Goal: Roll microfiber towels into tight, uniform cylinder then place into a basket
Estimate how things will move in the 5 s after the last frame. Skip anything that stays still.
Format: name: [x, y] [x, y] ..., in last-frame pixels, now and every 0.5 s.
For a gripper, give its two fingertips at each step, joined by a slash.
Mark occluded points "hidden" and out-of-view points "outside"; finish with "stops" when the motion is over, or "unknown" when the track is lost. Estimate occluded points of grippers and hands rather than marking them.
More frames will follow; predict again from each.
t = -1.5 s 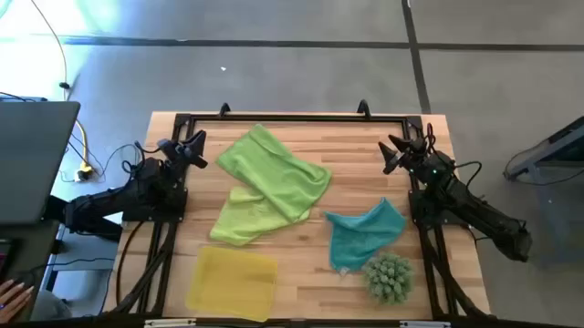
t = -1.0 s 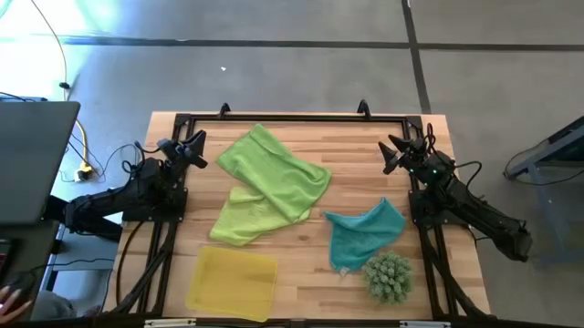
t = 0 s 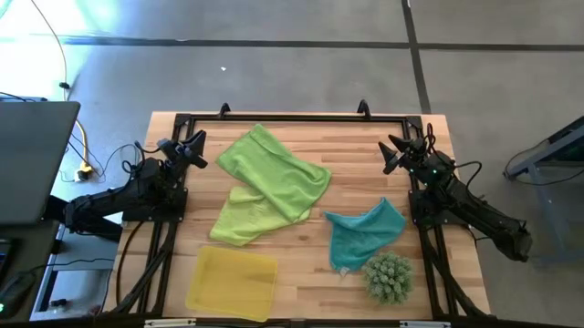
robot's right gripper: [379, 143]/[388, 136] [379, 143]/[388, 136] [379, 143]/[387, 136] [379, 143]/[387, 136] [379, 143]/[387, 137] [379, 143]/[387, 137] [379, 143]/[387, 137] [379, 143]/[387, 137] [379, 142]/[388, 136] [387, 133]/[394, 126] [393, 130]/[399, 122]

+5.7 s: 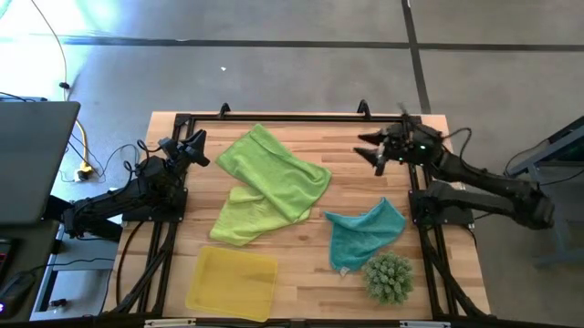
teal microfiber towel: [363, 233] [363, 233] [363, 233] [362, 230] [356, 215] [351, 199] [355, 191] stops
robot's right gripper: [352, 150]/[356, 139] [341, 200]/[340, 187] [338, 224]/[335, 211] [332, 222]/[331, 210] [330, 206]/[330, 204] [340, 164]/[341, 164] [349, 155]/[349, 155] stops

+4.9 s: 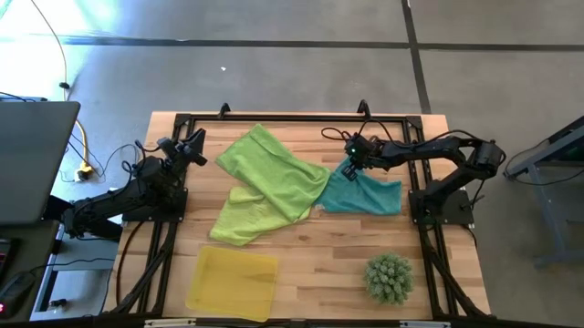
green microfiber towel: [267, 186] [267, 186] [267, 186] [267, 186] [262, 184] [249, 180] [222, 176] [218, 175] [221, 177] stops
robot's left gripper: [205, 130]/[207, 131] [221, 139]/[223, 142] [252, 147]/[254, 151] [277, 170]/[279, 174] [277, 186]/[278, 189] [245, 168]/[247, 172] [211, 163]/[212, 167] [200, 162]/[203, 165] [226, 160]/[228, 163] [211, 169]/[213, 173] [202, 170]/[206, 173]

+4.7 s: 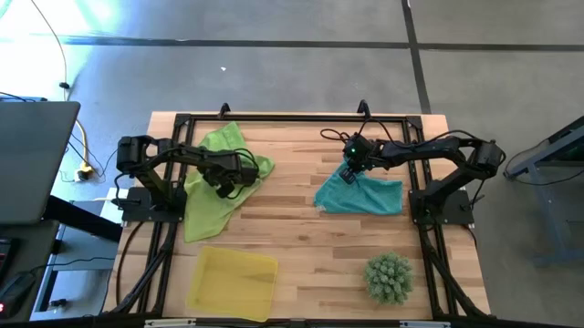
teal microfiber towel: [357, 192] [357, 192] [357, 193] [352, 190] [342, 186] [335, 169] [337, 174] stops
robot's left gripper: [203, 170]/[206, 173] [202, 168]/[206, 172] [215, 168]/[218, 174] [279, 166]/[281, 172] [301, 166]/[303, 172] [315, 171]/[317, 176] [329, 163]/[330, 169] [332, 166]/[333, 173] [330, 167]/[331, 173] [328, 171]/[329, 177] [323, 175]/[324, 181]
robot's right gripper: [348, 164]/[348, 164] [348, 164]/[348, 164] [347, 165]/[347, 165] [335, 163]/[335, 163] [328, 160]/[328, 160] [335, 147]/[335, 147] [343, 164]/[343, 164] [342, 164]/[342, 164] [340, 164]/[340, 164] [333, 163]/[333, 163] [332, 158]/[332, 158]

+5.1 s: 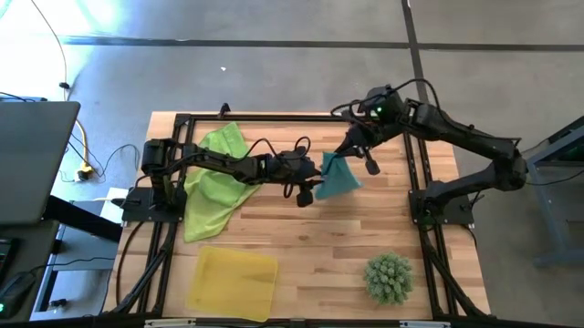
teal microfiber towel: [336, 177] [333, 178] [334, 178] [331, 179] [318, 163] [319, 142] [311, 157] [308, 164] [308, 167] [306, 166] [304, 164]
robot's left gripper: [323, 174]/[324, 180] [324, 173]/[325, 179] [322, 176]/[322, 178] [305, 163]/[305, 164] [292, 142]/[292, 142] [291, 115]/[291, 115] [290, 132]/[290, 132] [293, 155]/[293, 155] [292, 144]/[292, 144] stops
robot's right gripper: [334, 156]/[334, 156] [337, 155]/[337, 155] [337, 155]/[337, 155] [337, 165]/[337, 165] [329, 143]/[329, 143] [344, 130]/[344, 130] [339, 151]/[340, 145] [336, 175]/[336, 169] [320, 184]/[319, 177] [305, 183]/[305, 176] [306, 177]/[306, 174]

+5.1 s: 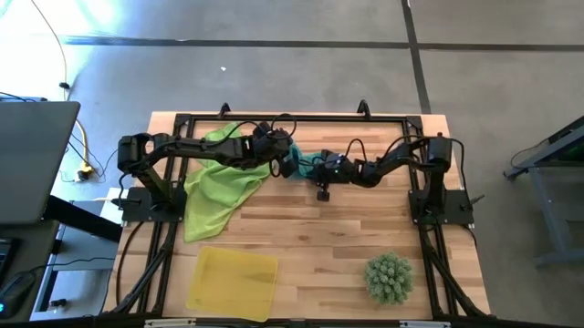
teal microfiber towel: [304, 164] [302, 164] [303, 167] [308, 154] [317, 129] [326, 116] [330, 155] [327, 173] [319, 179] [318, 194] [318, 197]
robot's left gripper: [289, 144]/[289, 144] [288, 145]/[288, 145] [287, 149]/[287, 149] [286, 149]/[286, 149] [292, 119]/[292, 119] [293, 99]/[293, 99] [303, 170]/[303, 170] [298, 182]/[298, 182] [290, 210]/[290, 210] [285, 224]/[285, 224] [283, 225]/[283, 225]
robot's right gripper: [306, 177]/[307, 174] [309, 178]/[309, 177] [313, 185]/[314, 183] [319, 178]/[319, 178] [343, 134]/[343, 134] [366, 99]/[366, 99] [352, 173]/[352, 173] [350, 175]/[350, 175] [350, 191]/[350, 191] [350, 202]/[350, 202] [344, 206]/[344, 206]

